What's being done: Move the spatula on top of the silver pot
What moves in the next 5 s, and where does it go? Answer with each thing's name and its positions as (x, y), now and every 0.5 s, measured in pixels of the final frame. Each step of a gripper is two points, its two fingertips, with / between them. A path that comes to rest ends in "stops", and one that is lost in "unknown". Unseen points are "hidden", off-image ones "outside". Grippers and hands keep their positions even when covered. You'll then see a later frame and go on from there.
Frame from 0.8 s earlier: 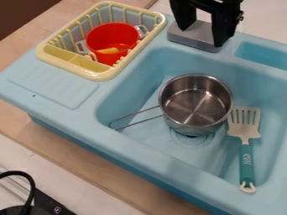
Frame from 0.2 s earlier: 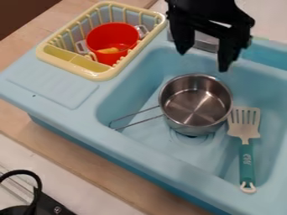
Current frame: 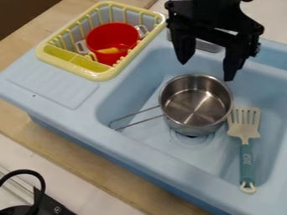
white spatula with teal handle: (245, 140) (245, 140) (245, 140) (245, 140) (245, 140) (245, 140) (241, 133) (235, 120) (218, 111) (201, 102) (183, 93)
black robot gripper: (183, 64)/(228, 81) (194, 100)/(247, 112) (205, 131)/(263, 142) (213, 146)/(269, 157) (213, 154)/(267, 165) (225, 164)/(260, 171) (223, 163)/(245, 169) (214, 149)/(235, 158) (196, 139)/(218, 148) (179, 130)/(200, 139) (162, 120)/(183, 129)

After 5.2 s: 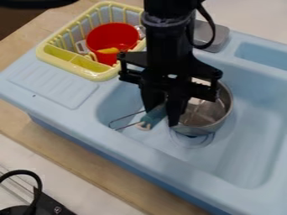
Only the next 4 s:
white spatula with teal handle: (178, 95) (177, 96) (178, 97) (178, 106) (178, 111) stops
black robot gripper: (152, 117)/(173, 126) (148, 112)/(165, 124) (148, 109)/(165, 122) (138, 111)/(163, 125) (131, 105)/(164, 120) (128, 86)/(167, 103) (138, 77)/(176, 97) (151, 72)/(186, 93) (158, 68)/(192, 91)

